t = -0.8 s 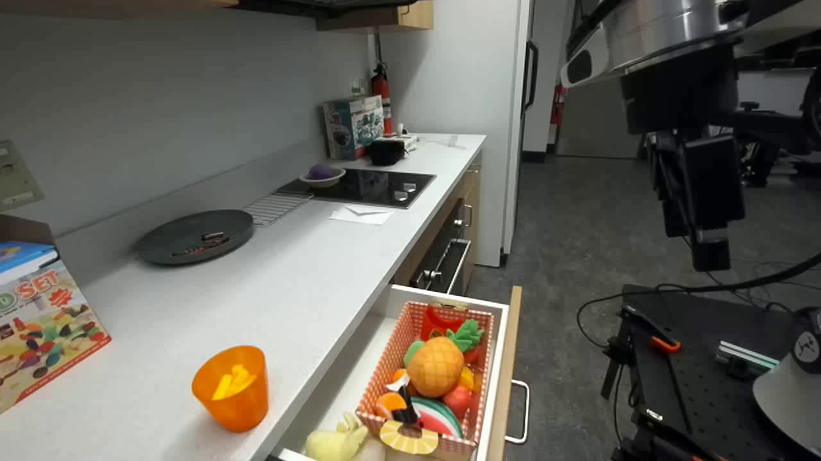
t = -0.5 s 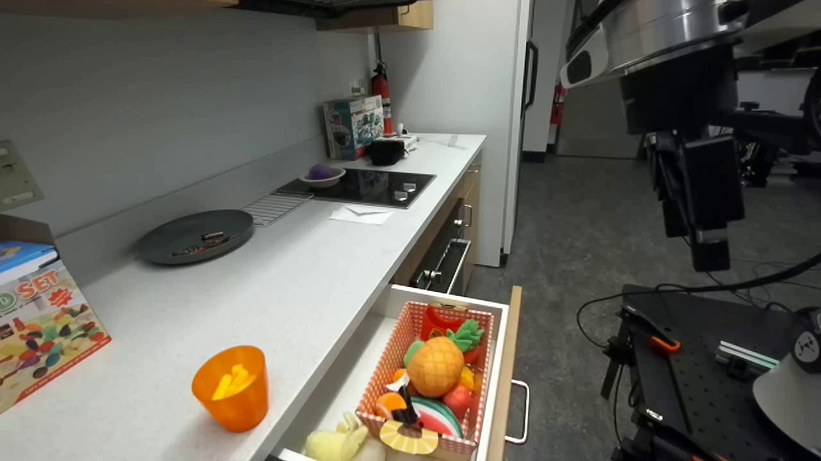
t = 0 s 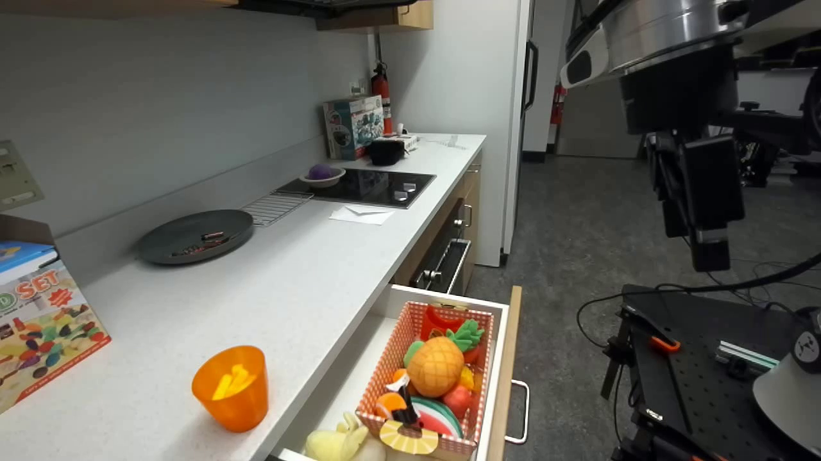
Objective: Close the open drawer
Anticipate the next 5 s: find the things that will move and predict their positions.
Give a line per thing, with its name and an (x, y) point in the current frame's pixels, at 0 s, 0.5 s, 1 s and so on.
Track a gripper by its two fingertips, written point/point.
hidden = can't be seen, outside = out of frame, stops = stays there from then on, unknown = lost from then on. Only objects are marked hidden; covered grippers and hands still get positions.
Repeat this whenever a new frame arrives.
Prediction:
wooden drawer with metal handle: (418, 384) (418, 384) (418, 384) (418, 384) (418, 384) (418, 384) (418, 384) (418, 384) (418, 384) (397, 383) (375, 382)
gripper: (677, 232)/(704, 264) (677, 232)/(704, 264) (676, 232)/(705, 265) (641, 241)/(664, 283) (573, 266)/(575, 303) (548, 299)/(546, 335) (546, 305)/(543, 342) (550, 319)/(546, 356) (537, 344)/(532, 382) (508, 346)/(501, 384) (468, 340)/(457, 376)

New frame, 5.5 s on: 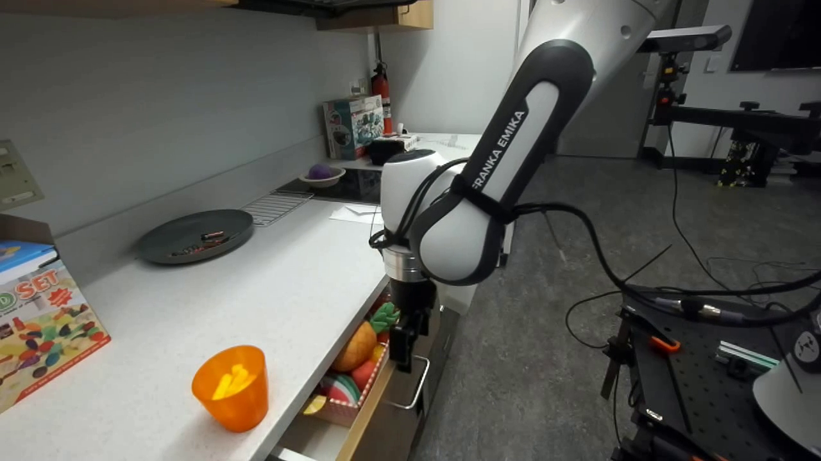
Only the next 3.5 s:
wooden drawer with metal handle: (355, 382) (339, 379) (333, 378) stops
gripper: (423, 334)/(407, 368) (394, 337)/(375, 369) (372, 336)/(351, 368) (360, 346)/(339, 385) (404, 335)/(389, 378) (437, 309)/(425, 350) (450, 305)/(438, 345) (453, 305)/(441, 344)

